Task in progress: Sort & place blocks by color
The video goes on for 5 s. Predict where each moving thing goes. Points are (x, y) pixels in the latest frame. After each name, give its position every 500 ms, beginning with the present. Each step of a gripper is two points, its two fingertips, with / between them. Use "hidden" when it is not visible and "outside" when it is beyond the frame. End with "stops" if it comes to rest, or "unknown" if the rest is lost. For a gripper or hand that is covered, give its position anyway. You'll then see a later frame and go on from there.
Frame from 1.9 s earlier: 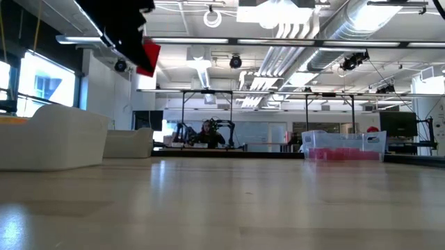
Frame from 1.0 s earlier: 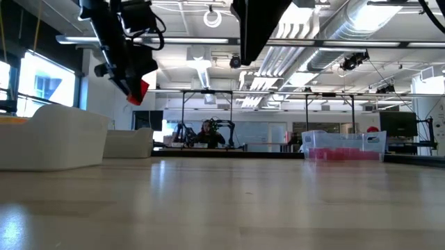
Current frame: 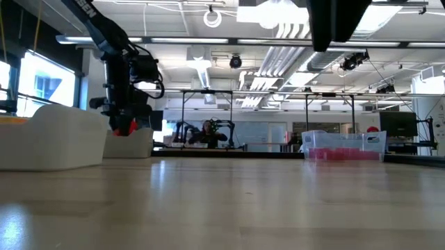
robot's left gripper: (120, 135)/(124, 136) (112, 135)/(121, 138) (106, 135)/(114, 139) (115, 118)/(124, 118) (127, 92)/(133, 87) (128, 88)/(133, 83) (128, 88)/(133, 83) (128, 88)/(133, 83) (132, 85)/(134, 79) (143, 72)/(140, 64) (150, 46)/(142, 32)
robot's right gripper: (339, 47)/(322, 54) outside/(427, 113) outside outside outside outside outside outside outside (298, 43)/(298, 47) (213, 1)/(216, 7)

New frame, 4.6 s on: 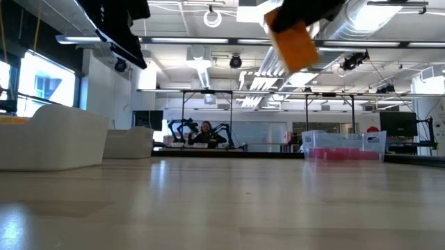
orange block: (292, 38) hidden hidden hidden hidden (148, 10) (127, 34) (94, 73) (78, 97) (72, 104) hidden
robot's left gripper: (146, 67)/(142, 59) (151, 39)/(142, 23) outside outside outside (167, 7)/outside (114, 66)/(112, 61) (89, 87)/(87, 85) (66, 112)/(63, 111) (61, 117)/(58, 116) (57, 131)/(51, 132)
robot's right gripper: (277, 36)/(278, 40) outside outside outside outside outside (206, 16)/(215, 41) (305, 53)/(304, 74) outside outside outside

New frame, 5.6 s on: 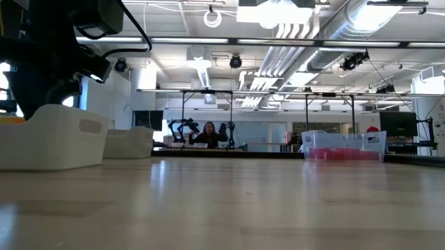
red-orange block: hidden hidden hidden hidden hidden (429, 122) (281, 66) (222, 18) (211, 11) (200, 4) (200, 2)
robot's left gripper: (49, 132)/(39, 132) (50, 132)/(40, 131) (50, 132)/(40, 132) (54, 132)/(45, 132) (57, 132)/(48, 132) (61, 127)/(51, 125) (111, 94)/(105, 82) (167, 26)/(158, 4) (189, 6)/outside (199, 7)/outside outside
robot's right gripper: outside outside outside outside outside outside/(444, 151) (281, 78)/(280, 91) (215, 25)/(217, 40) outside/(196, 11) (190, 2)/(195, 14) outside/(194, 10)

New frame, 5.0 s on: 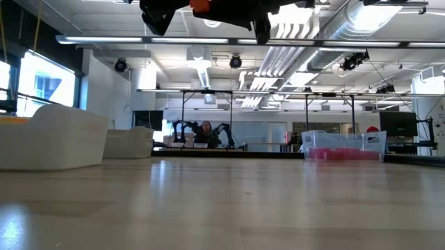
red-orange block: (200, 2) (198, 1) (197, 1) (190, 13) (170, 59) (147, 95) (134, 113) (126, 126) hidden hidden hidden
robot's left gripper: outside outside outside (202, 1)/outside (180, 60)/(180, 57) (150, 92)/(153, 93) (136, 107)/(141, 108) (129, 124)/(135, 126) (125, 127)/(135, 129) (111, 120)/(121, 123) (103, 105)/(113, 105)
robot's right gripper: outside/(194, 10) outside/(191, 2) outside/(189, 1) outside/(190, 7) (189, 21)/(198, 45) (192, 31)/(201, 52) (192, 32)/(202, 53) (194, 36)/(203, 57) (197, 44)/(206, 64) (198, 46)/(207, 66) (201, 47)/(209, 67)

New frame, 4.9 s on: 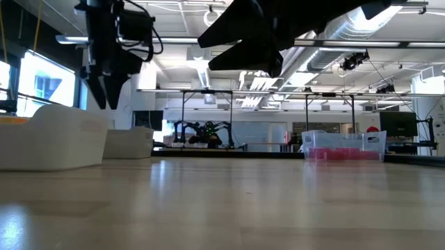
robot's left gripper: (104, 109)/(114, 109) (88, 89)/(99, 85) (42, 74)/(51, 62) outside outside outside outside outside outside outside (44, 162)/(40, 158)
robot's right gripper: (200, 45)/(209, 65) (202, 51)/(211, 70) (203, 52)/(211, 71) (204, 54)/(212, 72) (205, 57)/(213, 75) (207, 59)/(214, 77) (209, 62)/(216, 79) (209, 62)/(216, 80) (210, 60)/(217, 79) (211, 58)/(218, 77) (218, 48)/(219, 73)

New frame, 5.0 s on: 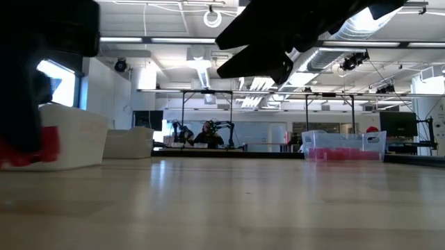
long red block: (14, 147) (111, 91) (202, 17) (214, 12) (226, 6) (238, 1) (242, 14) (238, 28) (252, 51) (280, 76) (308, 99)
robot's left gripper: (44, 162)/(40, 158) (170, 104)/(172, 87) (231, 35)/(233, 8) outside outside outside outside outside outside (162, 3)/outside (138, 32)/(124, 11)
robot's right gripper: (218, 48)/(219, 73) (236, 28)/(229, 60) (241, 18)/(233, 52) outside/(229, 26) outside/(214, 8) outside outside/(219, 21) (212, 37)/(215, 52) (220, 71)/(225, 79) (267, 91)/(273, 93) (297, 114)/(303, 113)

